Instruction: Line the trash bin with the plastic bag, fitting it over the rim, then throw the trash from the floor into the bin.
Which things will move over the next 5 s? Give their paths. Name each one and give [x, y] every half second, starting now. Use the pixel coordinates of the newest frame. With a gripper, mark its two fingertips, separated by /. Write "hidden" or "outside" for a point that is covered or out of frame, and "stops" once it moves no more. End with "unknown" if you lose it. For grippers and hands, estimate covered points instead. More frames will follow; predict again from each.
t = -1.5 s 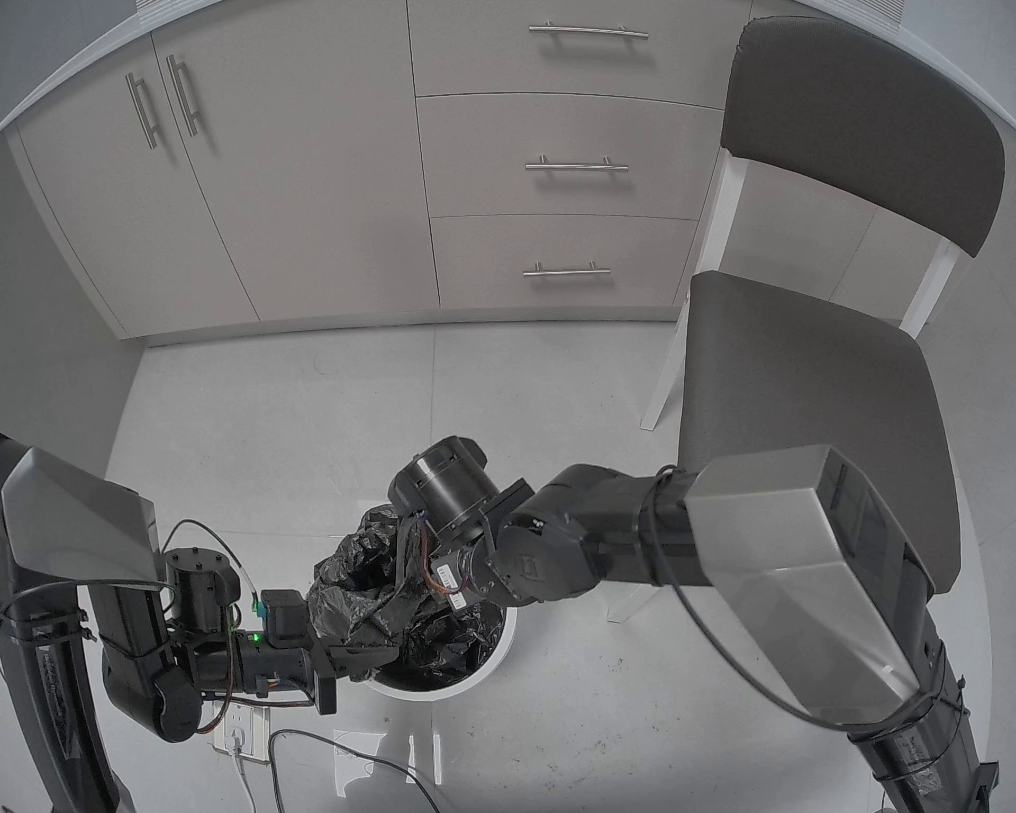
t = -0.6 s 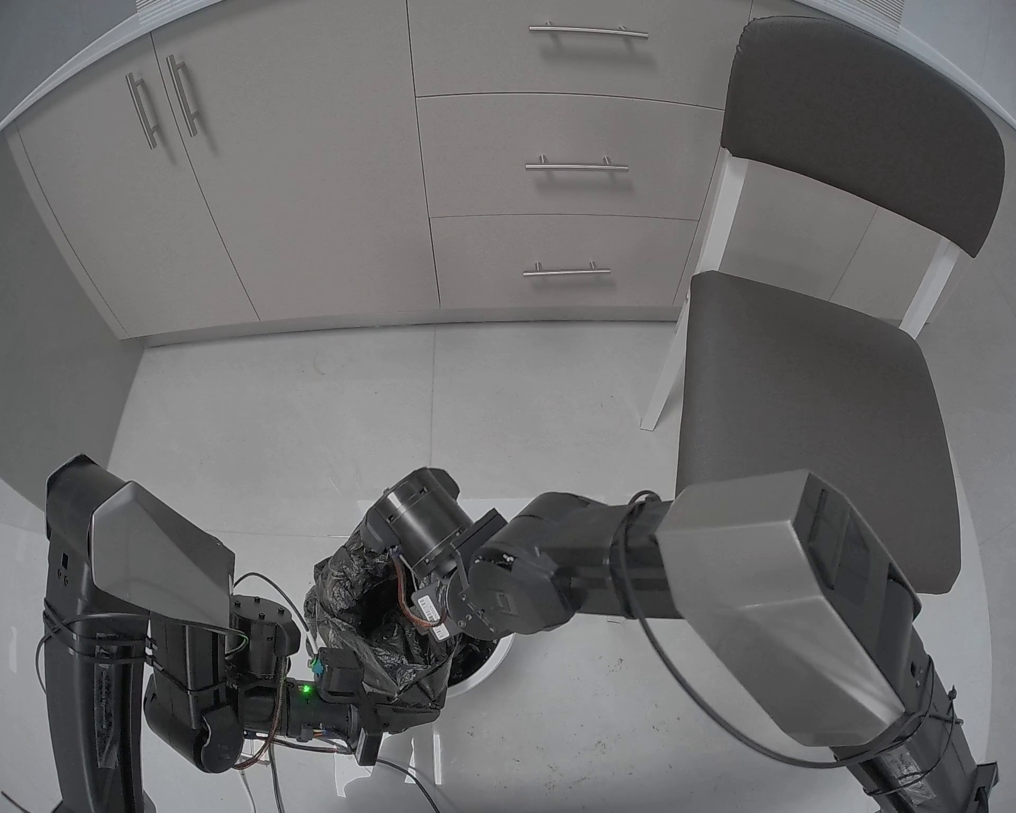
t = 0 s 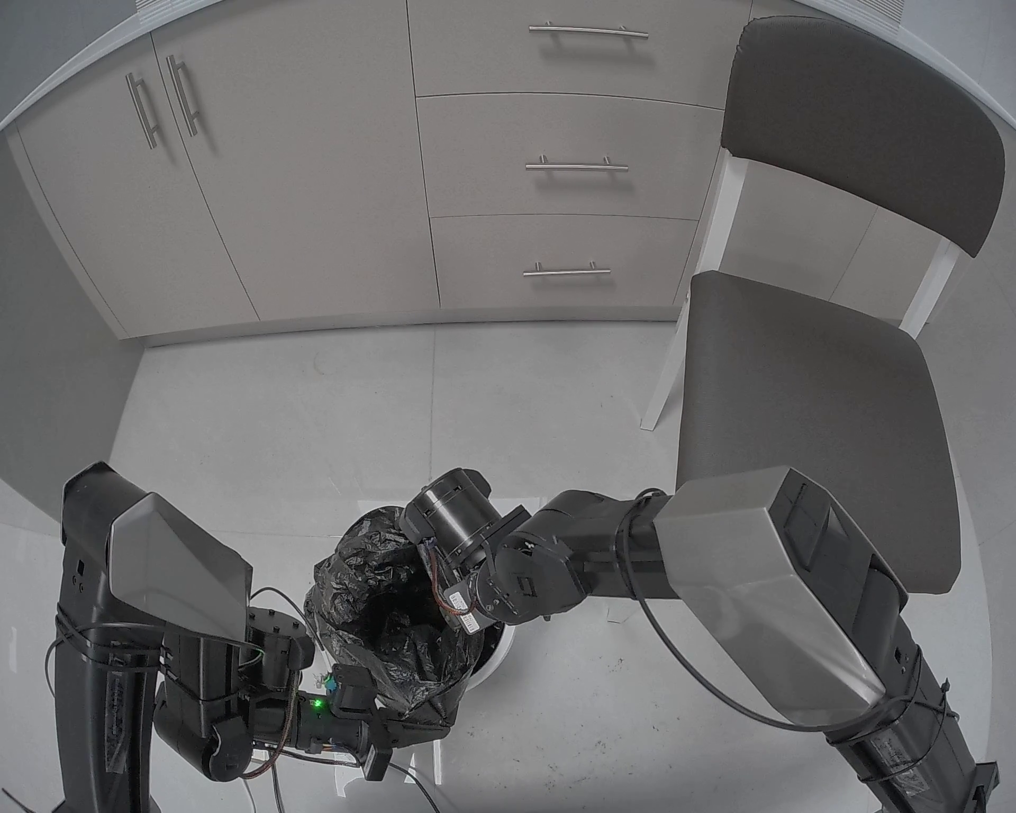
black plastic bin liner: [400, 613] [407, 616] [413, 619] [418, 620] [423, 620] [431, 618] [441, 609] stops
robot's left gripper: [446, 730]/[447, 732] [453, 741]/[455, 743] [455, 738]/[456, 741] [447, 725]/[449, 727] [432, 702]/[471, 757] [424, 690]/[468, 748] [408, 672]/[457, 726] [386, 626]/[441, 668] [338, 563]/[394, 597] [316, 553]/[372, 582] [312, 498]/[366, 513]
robot's right gripper: [461, 603]/[534, 562] [497, 599]/[563, 553] [507, 593]/[572, 546] [512, 586]/[577, 540] [510, 582]/[576, 536] [509, 571]/[575, 528] [501, 547]/[571, 508] [479, 516]/[549, 478] [494, 513]/[561, 475] [518, 521]/[583, 486] [497, 510]/[565, 473]

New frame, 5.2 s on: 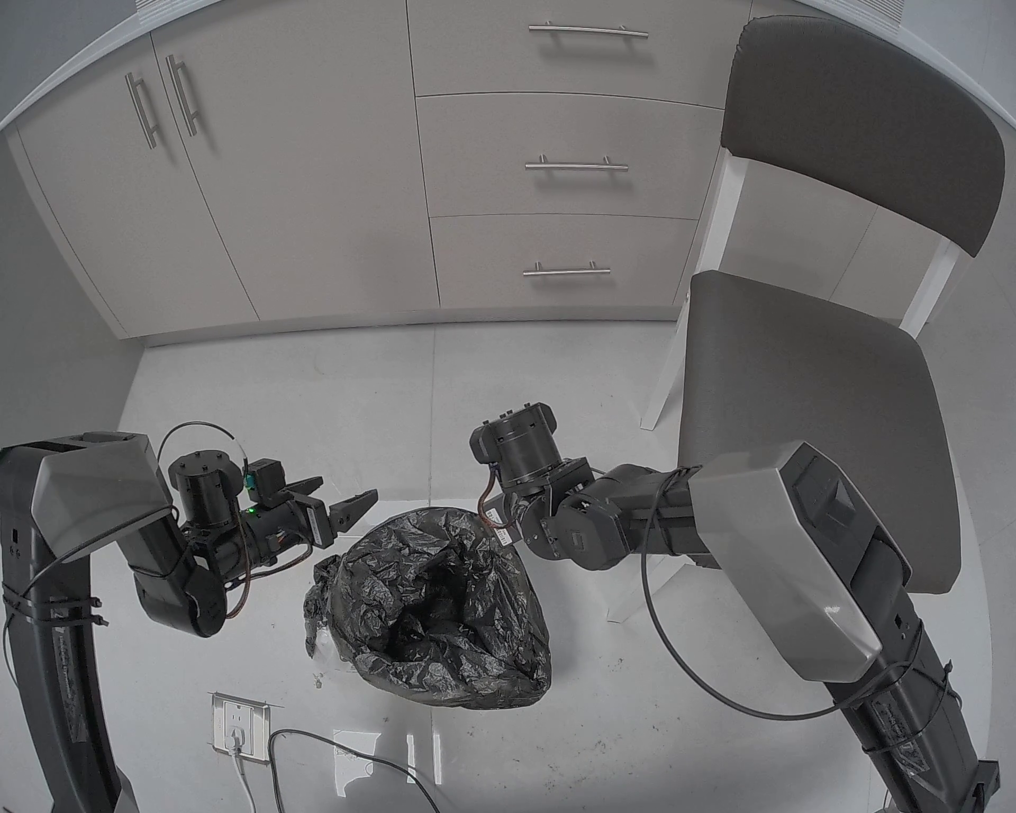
black plastic bin liner: [441, 610] [441, 610] [441, 611] [441, 612] [441, 614] [444, 615] [433, 613] [406, 618] [386, 637] [377, 645] [375, 647]
round white trash bin: [437, 607] [437, 607] [436, 608] [436, 610] [435, 612] [438, 613] [428, 610] [404, 612] [386, 630] [378, 638] [377, 639]
robot's left gripper: [322, 482]/[374, 494] [350, 504]/[400, 515] [358, 512]/[408, 522] [349, 500]/[401, 506] [348, 494]/[400, 501] [347, 512]/[400, 520] [373, 559]/[430, 584] [355, 562]/[411, 581] [368, 567]/[426, 586] [358, 588]/[417, 609] [330, 565]/[391, 585]
robot's right gripper: [490, 507]/[559, 469] [489, 504]/[559, 468] [491, 505]/[561, 470] [491, 507]/[561, 472] [492, 509]/[562, 474] [490, 515]/[558, 479] [479, 526]/[548, 489] [482, 531]/[550, 494] [486, 530]/[553, 494] [482, 531]/[550, 494] [448, 571]/[515, 528]

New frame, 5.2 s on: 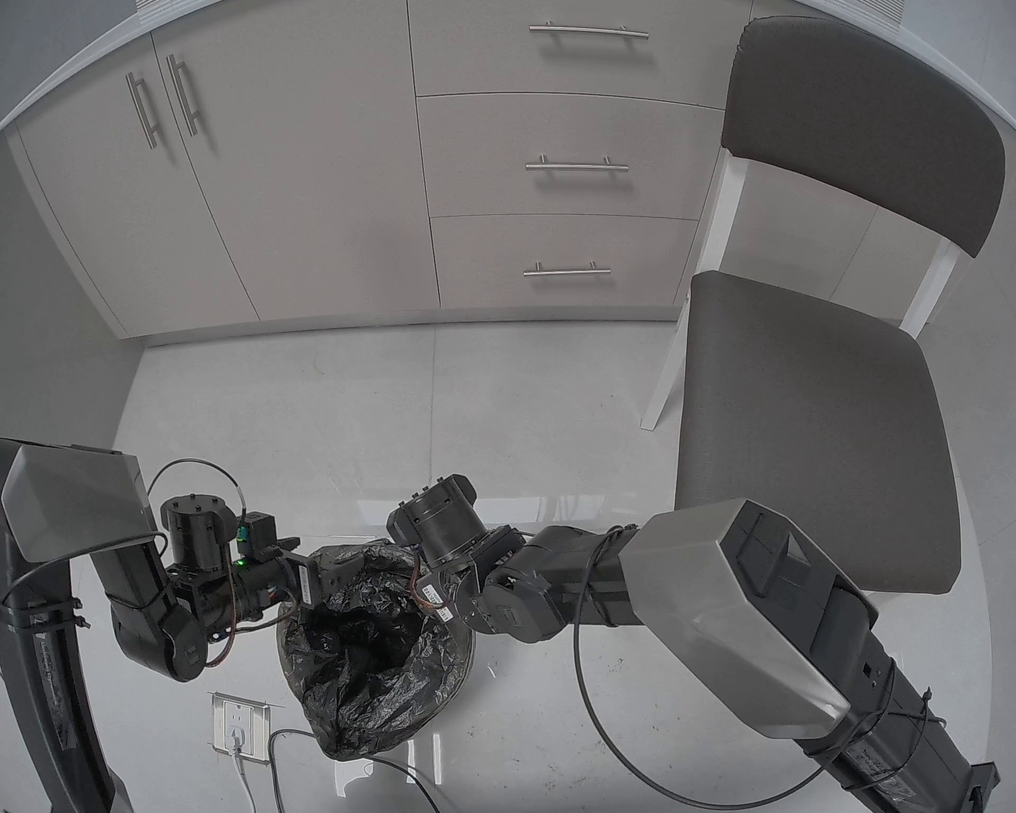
black plastic bin liner: [375, 648] [375, 648] [376, 647] [384, 644] [397, 640] [409, 636] [420, 633] stops
round white trash bin: [376, 640] [376, 640] [377, 639] [386, 636] [399, 632] [411, 629] [422, 626] stops
robot's left gripper: [301, 543]/[361, 559] [275, 530]/[332, 553] [284, 550]/[339, 574] [291, 554]/[345, 580] [308, 556]/[363, 575] [330, 545]/[386, 565] [329, 545]/[386, 562] [314, 538]/[374, 552] [272, 497]/[330, 505] [253, 427]/[305, 413] [269, 437]/[319, 420]
robot's right gripper: [431, 581]/[499, 537] [427, 592]/[493, 548] [445, 619]/[507, 577] [450, 622]/[511, 580] [469, 615]/[525, 567] [488, 598]/[544, 550] [494, 587]/[550, 539] [470, 583]/[528, 533] [443, 540]/[510, 487] [445, 503]/[518, 453] [459, 486]/[533, 439]

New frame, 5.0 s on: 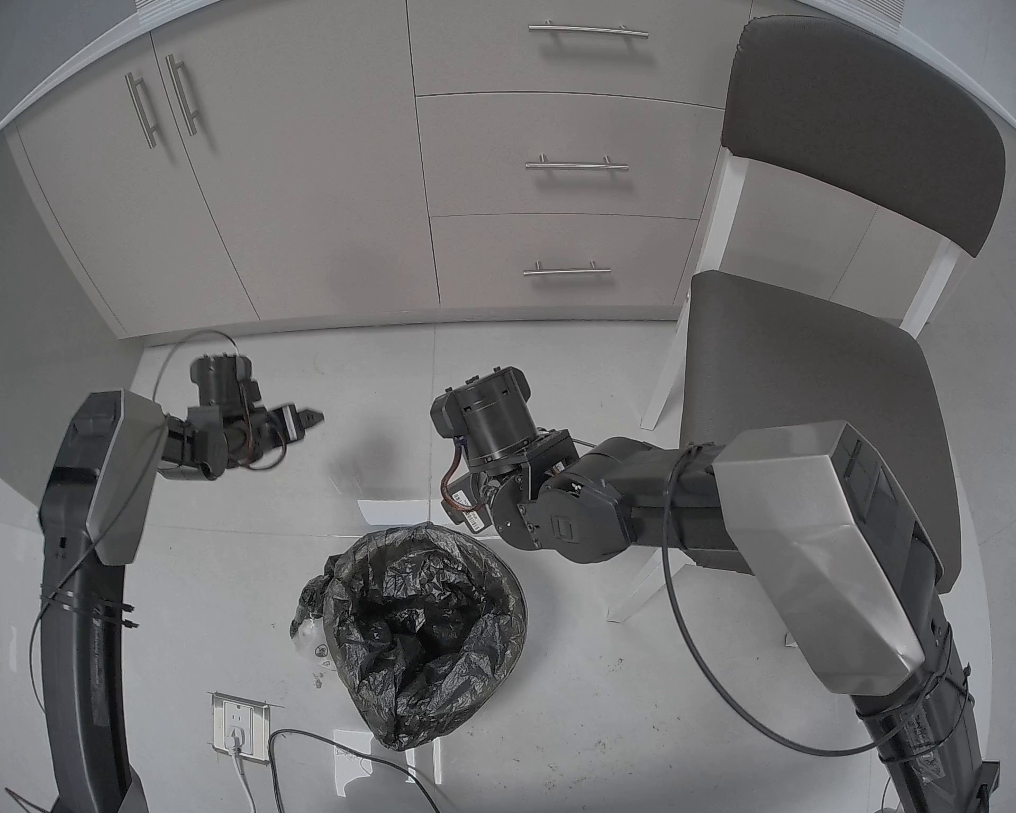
crumpled black plastic: [319, 595] [322, 607] [329, 624] [325, 603] [296, 541] [293, 518] [318, 536] [349, 553] [406, 566] [414, 567] [416, 567]
white printed plastic wrapper: [317, 643] [314, 672] [317, 684] [296, 645] [261, 581] [251, 563] [265, 585] [290, 604] [361, 607] [370, 603] [371, 603]
robot's left gripper: [269, 437]/[319, 420] [294, 646]/[345, 636] [313, 660]/[335, 656] [309, 630]/[315, 629] [269, 553]/[275, 551] [245, 504]/[253, 502] [263, 540]/[274, 539] [322, 580]/[333, 581] [397, 572]/[407, 573] [398, 573]/[408, 575] [391, 567]/[413, 571]
robot's right gripper: [459, 486]/[533, 439] [469, 476]/[542, 432] [476, 473]/[550, 429] [478, 467]/[552, 424] [507, 407]/[594, 355] [611, 354]/[713, 280] [610, 357]/[716, 274] [582, 379]/[689, 291] [577, 381]/[686, 294] [563, 383]/[677, 293] [563, 376]/[679, 284]

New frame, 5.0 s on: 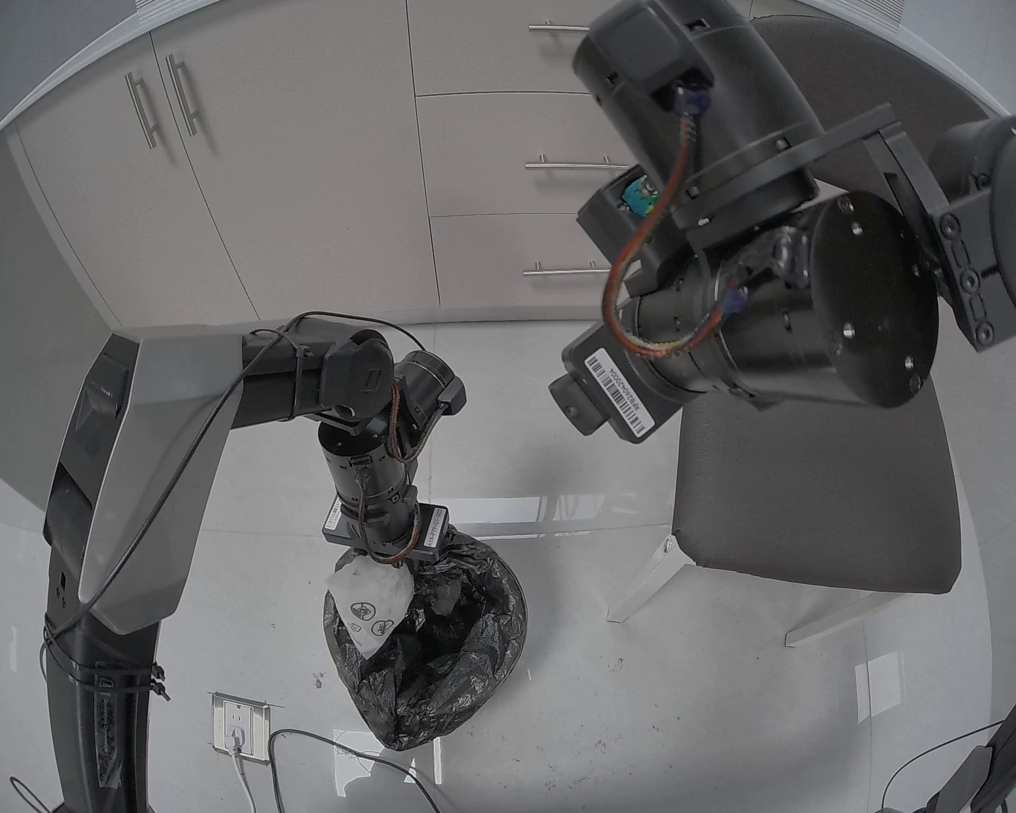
crumpled black plastic: [416, 567] [400, 594] [400, 594] [400, 595] [400, 595] [407, 605] [421, 621] [426, 629] [430, 638] stops
white printed plastic wrapper: [371, 603] [378, 624] [378, 624] [378, 624] [378, 624] [389, 630] [403, 640] [406, 647] stops
robot's left gripper: [391, 567]/[413, 571] [361, 558]/[447, 574] [379, 562]/[426, 570] [376, 572]/[380, 573] [383, 585]/[386, 586] [393, 598]/[396, 599] [412, 614]/[415, 615] [419, 640]/[422, 640] [418, 656]/[421, 656] [418, 621]/[422, 621] [385, 556]/[389, 556]
robot's right gripper: [563, 376]/[679, 284] [566, 369]/[684, 279] [565, 370]/[682, 280] [565, 365]/[683, 277] [548, 372]/[665, 285] [521, 380]/[638, 295] [501, 387]/[616, 304] [491, 362]/[611, 286] [490, 361]/[610, 285] [522, 342]/[637, 273] [558, 319]/[673, 254]

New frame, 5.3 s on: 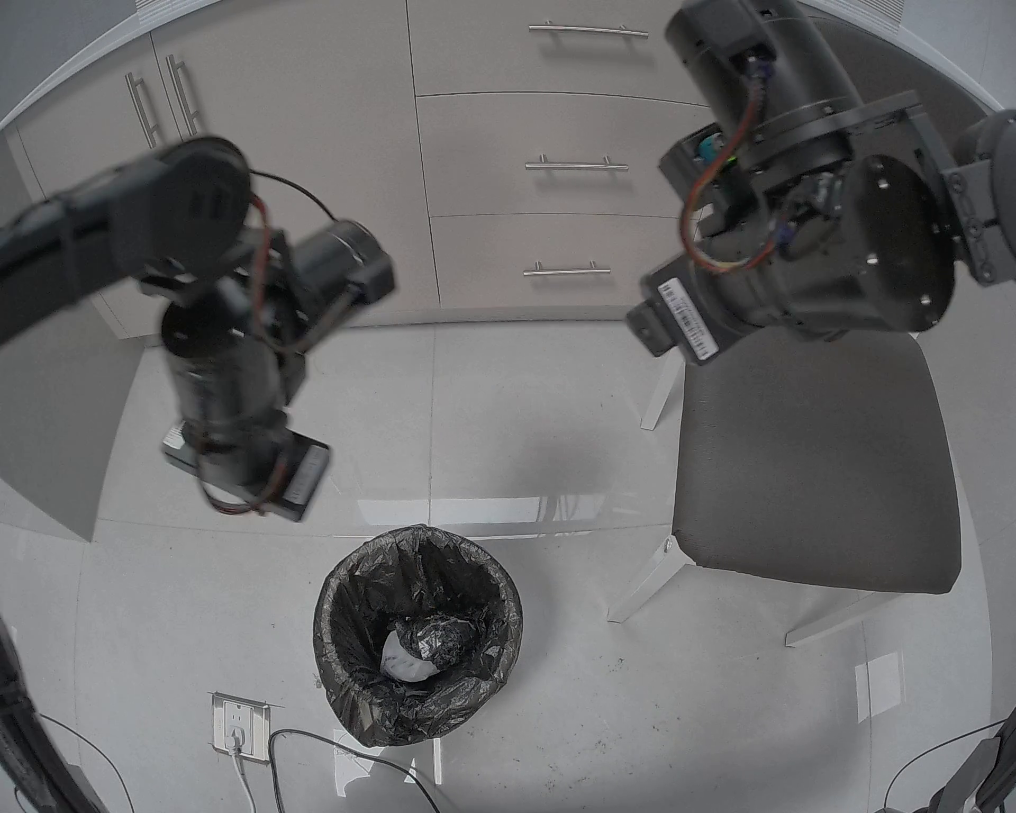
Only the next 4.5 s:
robot's left gripper: [256, 508]/[261, 510] outside outside outside outside [48, 687]/[51, 688] [79, 704]/[81, 705] stops
robot's right gripper: [644, 309]/[753, 239] [971, 311]/outside outside outside stops

